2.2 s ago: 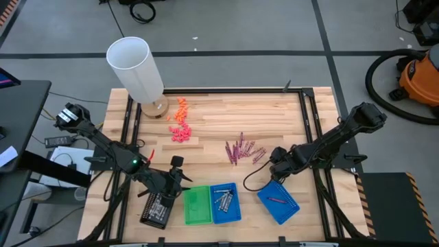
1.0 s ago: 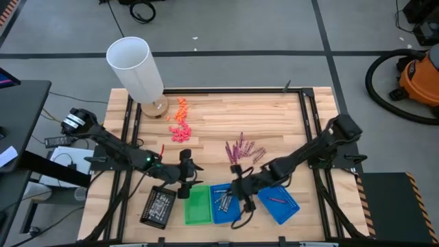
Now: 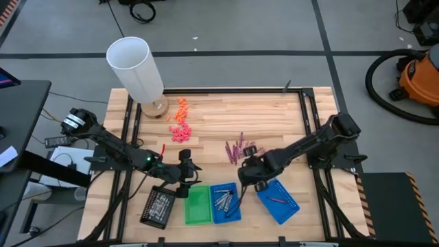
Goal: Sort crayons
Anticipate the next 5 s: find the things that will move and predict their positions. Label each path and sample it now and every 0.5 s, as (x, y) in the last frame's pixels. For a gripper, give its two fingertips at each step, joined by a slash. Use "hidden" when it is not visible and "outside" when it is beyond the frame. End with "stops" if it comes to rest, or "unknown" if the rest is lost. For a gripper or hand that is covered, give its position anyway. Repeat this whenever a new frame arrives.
pink crayon: hidden hidden hidden hidden hidden hidden (220, 183) (204, 197) (199, 202) stops
robot's left gripper: (202, 170)/(201, 181) (202, 170)/(201, 181) (201, 170)/(200, 181) (201, 170)/(200, 181) (200, 170)/(200, 181) (201, 172)/(200, 183) (194, 179)/(192, 190) (189, 179)/(188, 190) stops
robot's right gripper: (249, 173)/(247, 167) (260, 165)/(258, 160) (260, 161)/(258, 156) (261, 164)/(259, 159) (260, 162)/(260, 162) (245, 169)/(245, 168) (217, 187)/(216, 185) (204, 198)/(204, 196) (200, 204)/(198, 201) (213, 186)/(211, 181) (248, 169)/(246, 164)

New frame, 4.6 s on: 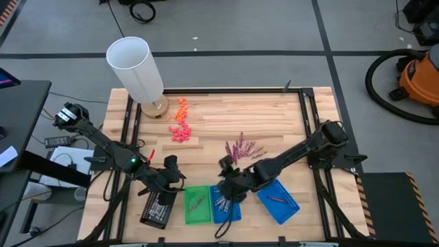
pink crayon: (259, 155) hidden hidden hidden hidden hidden (224, 174) (216, 181) (204, 195) (197, 201) (192, 202)
robot's right gripper: (221, 181)/(219, 175) (251, 168)/(249, 163) (260, 162)/(259, 156) (261, 159)/(260, 154) (262, 159)/(262, 158) (251, 164)/(251, 162) (229, 174)/(229, 172) (214, 183)/(214, 182) (205, 196)/(204, 194) (202, 198)/(201, 194) (210, 182)/(208, 176)

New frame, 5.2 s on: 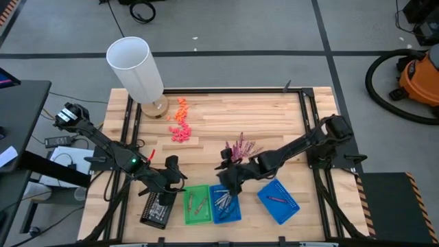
pink crayon: (255, 152) hidden hidden hidden hidden hidden hidden (218, 172) (215, 170) (213, 169) (211, 173)
robot's left gripper: (187, 179)/(186, 190) (187, 179)/(186, 190) (187, 179)/(186, 190) (187, 179)/(186, 190) (188, 179)/(185, 190) (188, 179)/(186, 190) (189, 179)/(187, 191) (200, 171)/(200, 183) (208, 163)/(209, 175) (210, 165)/(210, 170) (209, 170)/(209, 171)
robot's right gripper: (216, 175)/(215, 169) (233, 166)/(232, 161) (254, 156)/(253, 151) (260, 153)/(259, 148) (261, 153)/(261, 152) (254, 158)/(254, 157) (235, 172)/(234, 170) (221, 173)/(221, 171) (216, 170)/(216, 168) (215, 170)/(215, 168) (219, 172)/(218, 167)

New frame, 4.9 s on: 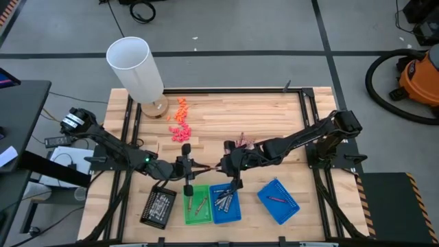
pink crayon: (213, 169) (204, 188) (197, 201) stops
robot's left gripper: (210, 167)/(210, 168) (203, 190)/(202, 192) (198, 200)/(198, 201) (198, 199)/(197, 205) (201, 192)/(199, 200) (206, 173)/(205, 182) (207, 165)/(207, 174) stops
robot's right gripper: (217, 171)/(216, 167) (229, 174)/(228, 167) (234, 172)/(233, 165) (244, 164)/(243, 157) (243, 153)/(244, 147) (242, 135)/(246, 131) (245, 143)/(247, 137) (252, 147)/(252, 142) (254, 151)/(253, 146) (256, 155)/(256, 153) (251, 154)/(251, 153)

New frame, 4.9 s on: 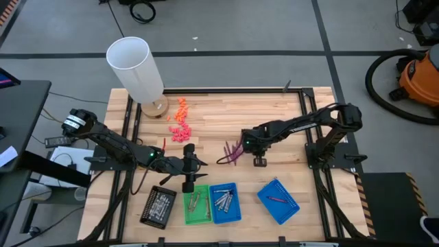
pink crayon: hidden hidden hidden (221, 167) (220, 167) (219, 167) (216, 169) (208, 179) (200, 191) (195, 198) (194, 204)
robot's left gripper: (207, 165)/(207, 174) (211, 165)/(211, 174) (213, 163)/(213, 173) (214, 161)/(213, 172) (214, 164)/(214, 169) (215, 165)/(215, 166) (213, 167)/(213, 168) (207, 176)/(207, 177) (200, 189)/(199, 190) (194, 196)/(194, 197) (192, 205)/(192, 205)
robot's right gripper: (254, 154)/(254, 153) (242, 159)/(242, 157) (229, 165)/(228, 164) (220, 168)/(220, 167) (218, 168)/(218, 167) (217, 169)/(217, 166) (228, 166)/(227, 158) (234, 162)/(234, 154) (235, 161)/(237, 153) (232, 163)/(234, 156) (231, 164)/(232, 157)

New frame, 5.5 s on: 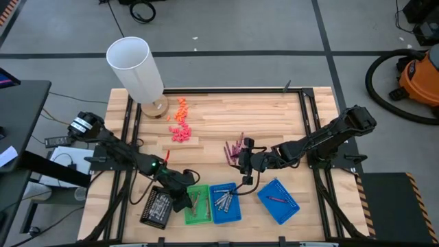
pink crayon: (193, 209) (196, 209) (200, 208) (204, 208) stops
robot's left gripper: (191, 203)/(192, 207) (197, 193)/(196, 197) (204, 175)/(203, 180) (204, 160)/(204, 166) (204, 155)/(205, 160) (204, 155)/(205, 161) (204, 155)/(205, 161) (204, 155)/(205, 161) (204, 155)/(205, 161) (204, 161)/(204, 166) (202, 170)/(202, 176)
robot's right gripper: (230, 165)/(231, 157) (230, 165)/(231, 157) (232, 161)/(232, 153) (240, 148)/(241, 141) (246, 135)/(249, 131) (247, 148)/(246, 143) (249, 149)/(248, 144) (251, 148)/(250, 143) (254, 153)/(254, 150) (252, 153)/(252, 152) (242, 158)/(242, 157)

